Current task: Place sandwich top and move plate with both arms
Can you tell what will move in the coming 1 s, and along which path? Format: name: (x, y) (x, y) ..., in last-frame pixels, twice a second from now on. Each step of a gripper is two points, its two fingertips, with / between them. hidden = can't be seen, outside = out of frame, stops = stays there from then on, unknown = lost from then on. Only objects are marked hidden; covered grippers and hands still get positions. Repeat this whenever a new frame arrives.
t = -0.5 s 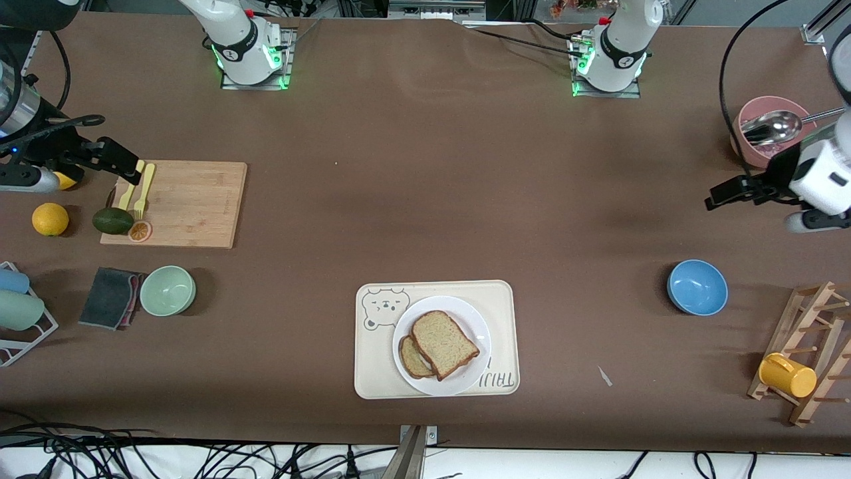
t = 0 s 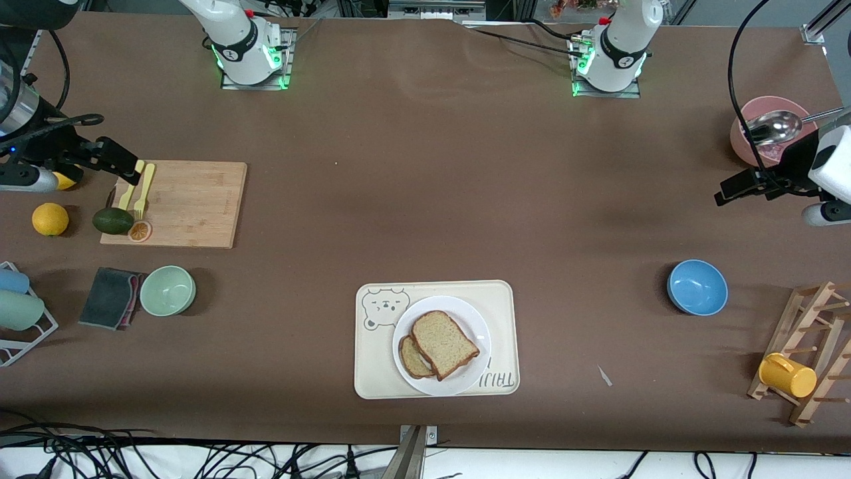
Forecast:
robot's left gripper: (719, 199)/(765, 195) (728, 184)/(776, 180) (720, 184)/(770, 180)

